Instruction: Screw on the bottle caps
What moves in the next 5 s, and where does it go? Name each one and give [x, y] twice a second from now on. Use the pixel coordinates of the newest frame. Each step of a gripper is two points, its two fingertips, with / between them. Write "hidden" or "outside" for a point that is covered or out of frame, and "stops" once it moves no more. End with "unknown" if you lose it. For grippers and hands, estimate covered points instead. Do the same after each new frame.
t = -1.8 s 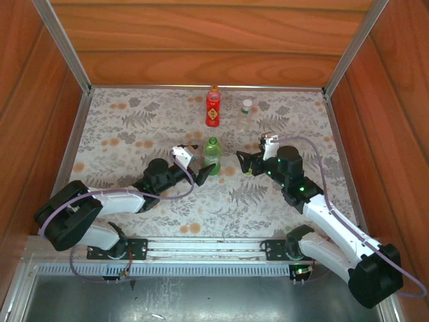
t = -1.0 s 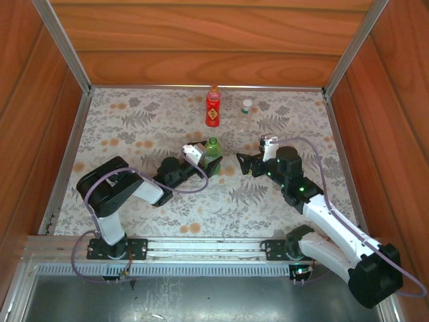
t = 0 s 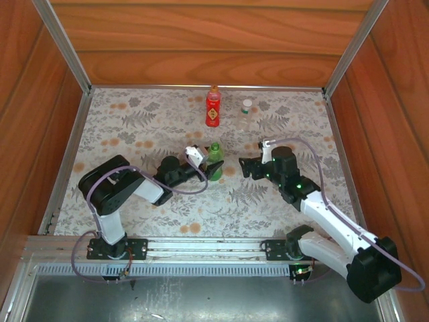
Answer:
robot's left gripper: [214, 148]/[223, 161] [212, 154]/[219, 168] stops
robot's right gripper: [240, 159]/[261, 155] [243, 165]/[260, 164] [244, 170]/[255, 169] [243, 170]/[251, 169] [244, 170]/[251, 170] [244, 167]/[251, 167] [237, 159]/[245, 157] [221, 151]/[228, 149] [212, 152]/[219, 149] [209, 153]/[216, 150] [208, 154]/[215, 150]

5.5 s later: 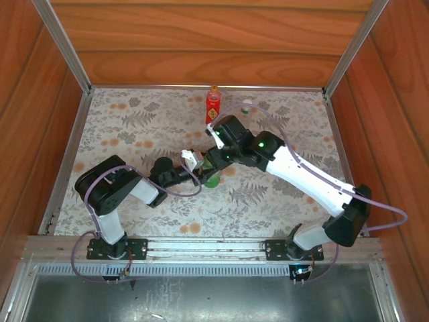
robot's right gripper: [208, 158]/[223, 149] [211, 149]/[219, 146] [209, 150]/[212, 148] [212, 157]/[214, 157] [210, 146]/[216, 145] [208, 149]/[211, 149] [213, 157]/[216, 156] [207, 150]/[212, 148] [212, 158]/[215, 157] [208, 150]/[212, 149] [214, 163]/[216, 162]

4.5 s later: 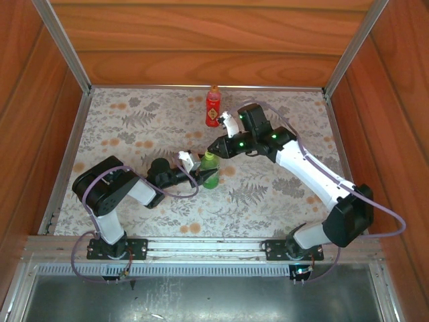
green plastic bottle: [210, 170] [210, 170] [203, 167] [196, 166] [194, 168] [194, 168] [194, 168] [194, 168] [192, 169] stops
yellow-green bottle cap: [209, 154] [210, 154] hidden hidden hidden hidden hidden [204, 168] hidden hidden hidden
robot's left gripper: [211, 157]/[216, 169] [211, 156]/[216, 169] [206, 154]/[213, 167] [201, 158]/[206, 172] [199, 162]/[204, 176] [199, 161]/[203, 176] [198, 162]/[203, 176] [197, 161]/[202, 175] stops
robot's right gripper: [208, 150]/[212, 149] [214, 163]/[217, 162] [225, 176]/[233, 161] [217, 181]/[217, 163] [211, 176]/[211, 162] [210, 177]/[209, 164] [208, 175]/[208, 167] [203, 172]/[210, 169] [211, 182]/[215, 164] [208, 178]/[207, 167] [206, 176]/[205, 167]

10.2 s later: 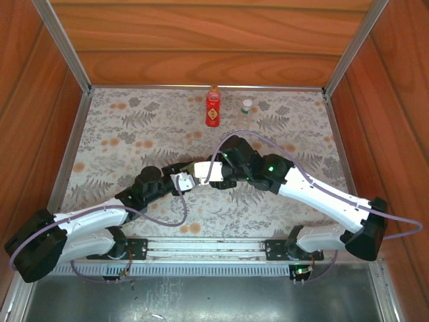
yellow-green bottle cap: hidden hidden [200, 168] [201, 169] hidden hidden [200, 170] [200, 170] [199, 162] [199, 157] [200, 154]
robot's right gripper: [207, 178]/[206, 163] [205, 175]/[204, 167] [200, 170]/[206, 165] [204, 177]/[209, 159] [206, 174]/[202, 160] [204, 174]/[202, 166] [202, 172]/[204, 165] [200, 171]/[208, 165] [203, 165]/[213, 150] [193, 162]/[200, 153] [193, 160]/[197, 154]

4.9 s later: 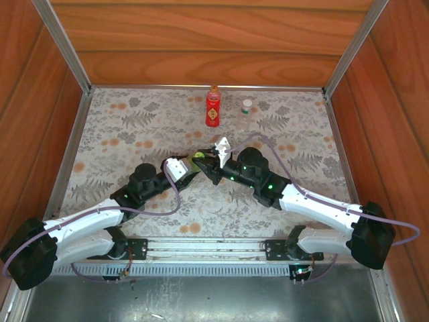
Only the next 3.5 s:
green plastic bottle: [191, 165] [196, 162] [209, 142] [214, 134] stops
yellow-green bottle cap: [199, 156] [204, 146] [212, 125] [216, 117] stops
robot's left gripper: [192, 157]/[200, 170] [188, 152]/[204, 175] [181, 150]/[200, 167] [179, 149]/[199, 165] [156, 138]/[180, 149] [122, 140]/[146, 144] [112, 145]/[135, 145] [110, 142]/[134, 141]
robot's right gripper: [193, 160]/[197, 154] [199, 149]/[205, 144] [213, 117]/[220, 114] [208, 119]/[218, 114] [225, 120]/[248, 110] [269, 150]/[293, 147] [271, 144]/[294, 144] [273, 140]/[295, 140]

